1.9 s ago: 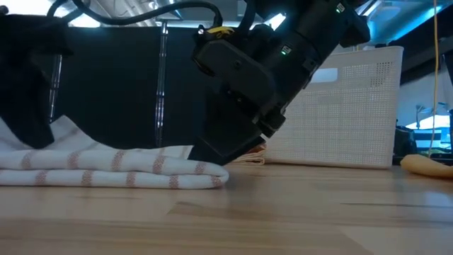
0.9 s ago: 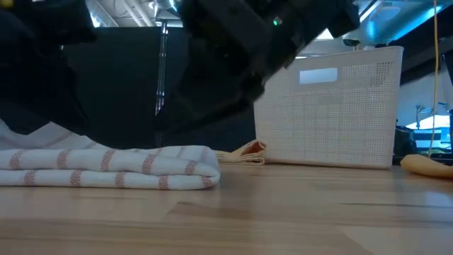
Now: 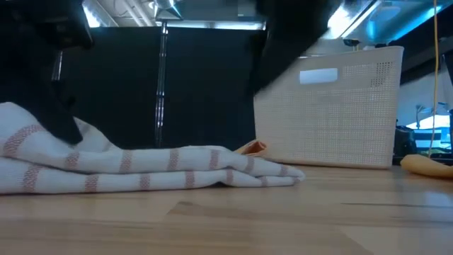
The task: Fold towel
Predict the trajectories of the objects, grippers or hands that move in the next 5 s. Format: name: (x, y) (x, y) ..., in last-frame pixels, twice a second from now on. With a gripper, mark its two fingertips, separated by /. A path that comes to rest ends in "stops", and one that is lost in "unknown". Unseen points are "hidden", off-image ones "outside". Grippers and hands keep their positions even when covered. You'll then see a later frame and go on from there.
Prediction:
white towel with red stripes: (124, 160) (117, 161) (110, 161) (106, 161) (106, 161) (106, 162) (105, 163) (174, 150) (206, 139) (210, 133) (210, 132)
left gripper: (75, 145)/(81, 138) (60, 153)/(74, 150) (44, 136)/(57, 131) (87, 110)/(96, 104) (163, 113)/(171, 109) (184, 138)/(194, 136) (178, 154)/(190, 152) (201, 125)/(208, 122) (203, 106)/(208, 103) (203, 101)/(207, 97) (209, 102)/(214, 99)
right gripper: (254, 96)/(248, 92) (233, 150)/(226, 138) (237, 147)/(231, 138) (257, 128)/(251, 122) (279, 111)/(274, 106) (284, 115)/(279, 110) (285, 123)/(280, 118) stops

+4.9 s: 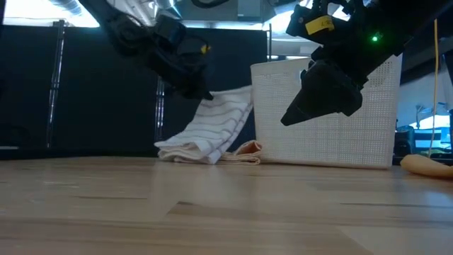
white towel with red stripes: (211, 130) (204, 138) (199, 144) (198, 145) (198, 145) (198, 145) (198, 145) (198, 145) hidden hidden hidden
yellow waffle towel: (432, 166) (432, 166) (432, 166) (432, 166) (432, 166) (432, 166) (422, 136) (390, 105) (297, 102) (274, 108) (281, 113)
left gripper: (210, 100)/(214, 97) (209, 113)/(214, 109) (194, 121)/(201, 117) (172, 117)/(180, 113) (161, 110)/(167, 106) (124, 106)/(132, 100) (126, 90)/(147, 87) (132, 71)/(166, 63) (138, 57)/(172, 45) (143, 56)/(173, 47) (150, 57)/(177, 49)
right gripper: (285, 126)/(281, 121) (286, 126)/(281, 121) (283, 124)/(280, 113) (280, 127)/(279, 111) (320, 117)/(309, 110) outside outside (374, 44)/(365, 39) outside outside outside

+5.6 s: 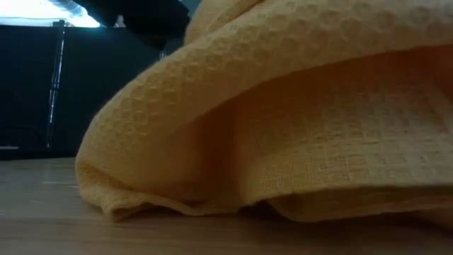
yellow waffle towel: (290, 119) (290, 117) (284, 113) (264, 103) (237, 93) (219, 84) (211, 96) (211, 118) (210, 125) (203, 113) (267, 152)
left gripper: (159, 58)/(183, 51) (129, 85)/(162, 70) (134, 74)/(166, 61) outside outside outside (137, 15)/(144, 11) (153, 63)/(162, 57) (164, 74)/(173, 68) (202, 28)/(212, 22) (79, 70)/(104, 66)
right gripper: outside outside outside outside outside outside (375, 65)/(365, 62) outside (172, 81)/(163, 70) (206, 79)/(197, 68) outside

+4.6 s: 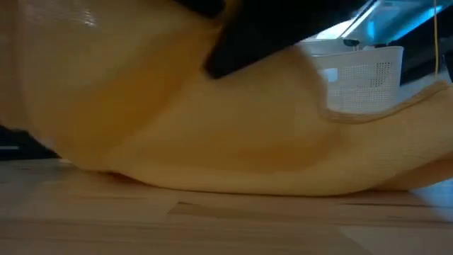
yellow waffle towel: (202, 110) (283, 163) (283, 165) (283, 166) (279, 144) (276, 85) (290, 84) (262, 81) (283, 84) (265, 98) (269, 131)
left gripper: (211, 18)/(222, 11) (46, 84)/(74, 79) (25, 125)/(46, 122) (11, 152)/(28, 151) (4, 138)/(18, 137) outside outside outside outside (46, 38)/(53, 33) (38, 80)/(43, 74)
right gripper: (214, 79)/(205, 68) outside outside outside outside outside outside outside outside outside (400, 8)/(391, 4)

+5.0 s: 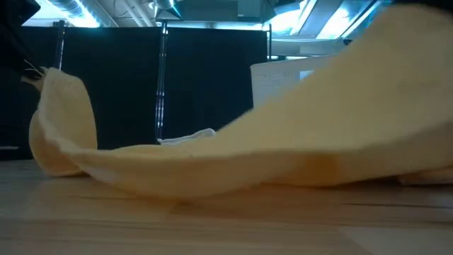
yellow waffle towel: (269, 131) (243, 172) (226, 181) (226, 181) (226, 181) (226, 181) (235, 118) (264, 85) (266, 82) (186, 78) (192, 77)
left gripper: (38, 80)/(43, 74) (34, 81)/(40, 73) (33, 81)/(39, 73) (32, 80)/(38, 72) (32, 80)/(38, 72) (32, 80)/(38, 72) (35, 64)/(42, 57) outside outside outside outside
right gripper: (400, 8)/(391, 4) (396, 76)/(389, 70) outside outside outside outside outside outside outside outside outside

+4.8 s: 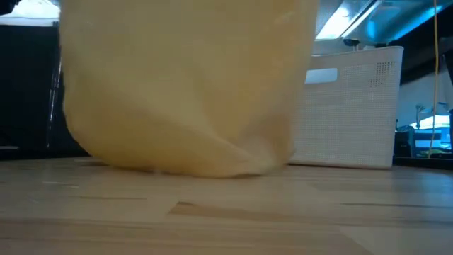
yellow waffle towel: (188, 78) (199, 76) (195, 77) (211, 86) (222, 111) (228, 146) (230, 175) (227, 183) (224, 192) (226, 194) (224, 189)
left gripper: outside outside outside outside outside outside outside (26, 112)/(33, 106) (4, 144)/(13, 137) (1, 145)/(10, 140) outside
right gripper: outside outside outside outside outside outside (361, 67)/(355, 61) (367, 107)/(361, 101) (368, 152)/(358, 147) (303, 147)/(289, 143) (292, 155)/(278, 152)

